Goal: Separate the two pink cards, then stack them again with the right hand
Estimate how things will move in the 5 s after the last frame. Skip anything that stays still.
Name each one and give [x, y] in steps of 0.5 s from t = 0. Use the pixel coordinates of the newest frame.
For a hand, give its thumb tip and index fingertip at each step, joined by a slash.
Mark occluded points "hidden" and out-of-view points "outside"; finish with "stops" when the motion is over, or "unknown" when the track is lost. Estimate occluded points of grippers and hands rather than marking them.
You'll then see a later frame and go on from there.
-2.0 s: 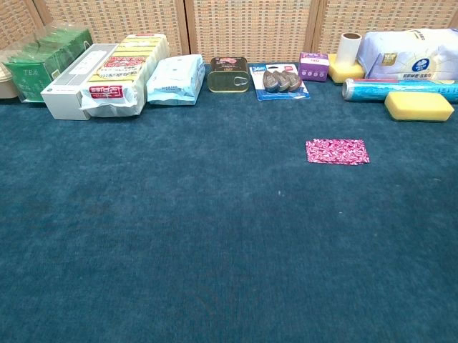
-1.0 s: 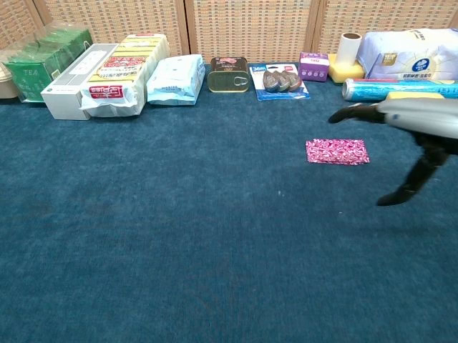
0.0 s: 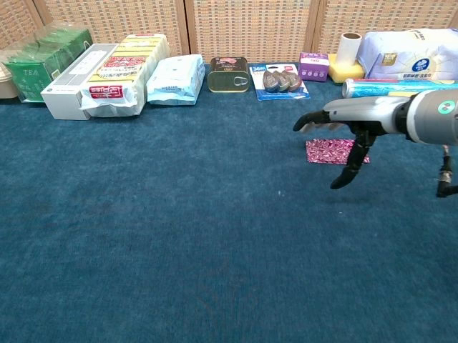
pink patterned card: [343, 152] [343, 152] [348, 157] [342, 186] [339, 199] stops
pink patterned card: [331, 153] [331, 153] [333, 155] [333, 156] [333, 156] [333, 156] [333, 156] [323, 160] [299, 166] [283, 170] [281, 170]
silver and black robot hand: [332, 187]/[295, 129] [352, 196]/[316, 140] [367, 207]/[329, 151] [373, 248]/[319, 183] [370, 256]/[306, 182] [382, 204]/[338, 146] [372, 206]/[331, 154] [352, 211]/[313, 160] [326, 218]/[287, 167] [296, 214]/[260, 160] [279, 182]/[252, 135]

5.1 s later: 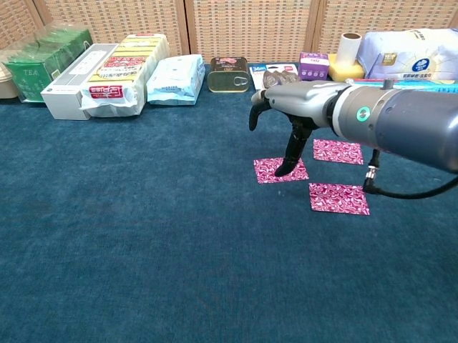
pink patterned card: [281, 170] [281, 170] [281, 170] [281, 170] [281, 170] [284, 171] [291, 167] [318, 170] [339, 178] [335, 190] [333, 193]
silver and black robot hand: [276, 174]/[251, 129] [281, 179]/[260, 142] [284, 186]/[264, 150] [288, 189]/[269, 153] [288, 189]/[270, 156] [287, 186]/[273, 159] [294, 182]/[280, 156] [319, 185]/[309, 158] [337, 193]/[332, 165] [333, 207]/[329, 178] [331, 209]/[326, 181]

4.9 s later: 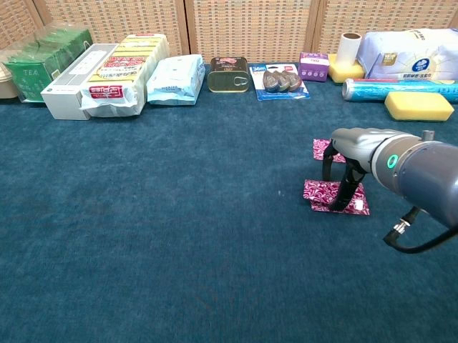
pink patterned card: [333, 193] [333, 195] [332, 198] [332, 198] [333, 198] [333, 199] [337, 200] stops
silver and black robot hand: [331, 208]/[326, 180] [333, 211]/[327, 182] [336, 212]/[328, 180] [317, 213]/[305, 182] [318, 218]/[304, 186] [317, 222]/[302, 190] [318, 227]/[305, 196] [317, 215]/[306, 185] [318, 161]/[312, 125] [339, 161]/[336, 122] [334, 164]/[332, 130]

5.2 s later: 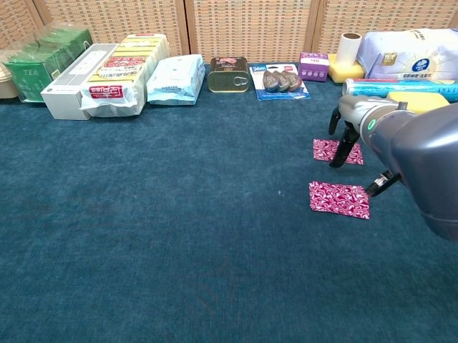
pink patterned card: [338, 152] [338, 152] [338, 152] [338, 152] [338, 152] [338, 153] [343, 153] [348, 158] [356, 167] [364, 178] [358, 188]
silver and black robot hand: [331, 166]/[331, 134] [332, 169]/[332, 140] [331, 167]/[331, 139] [333, 167]/[334, 141] [333, 166]/[333, 140] [333, 164]/[333, 141] [338, 163]/[338, 140] [344, 168]/[344, 144] [352, 178]/[352, 152] [358, 189]/[360, 162] [353, 199]/[354, 171]

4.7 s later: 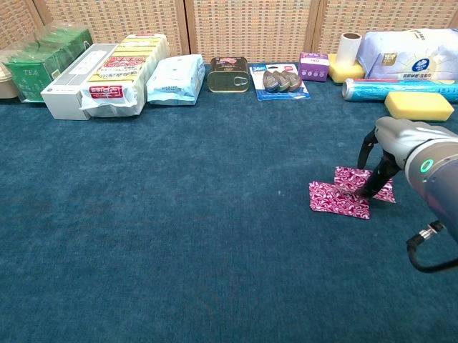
pink patterned card: [364, 184] [354, 190] [345, 196] [343, 194] [340, 197] stops
silver and black robot hand: [358, 195]/[360, 168] [349, 202]/[349, 174] [339, 208]/[340, 180] [336, 209]/[336, 178] [334, 213]/[333, 181] [328, 214]/[329, 182] [331, 214]/[330, 181] [330, 213]/[327, 172] [321, 219]/[316, 154] [321, 221]/[316, 155] [318, 217]/[315, 153]

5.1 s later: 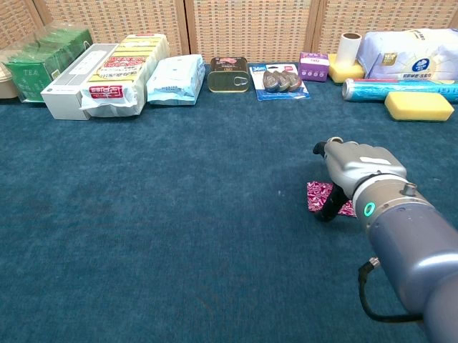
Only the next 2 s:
silver and black robot hand: [317, 217]/[315, 152] [307, 212]/[304, 143] [298, 174]/[290, 94] [417, 125]/[401, 34] outside

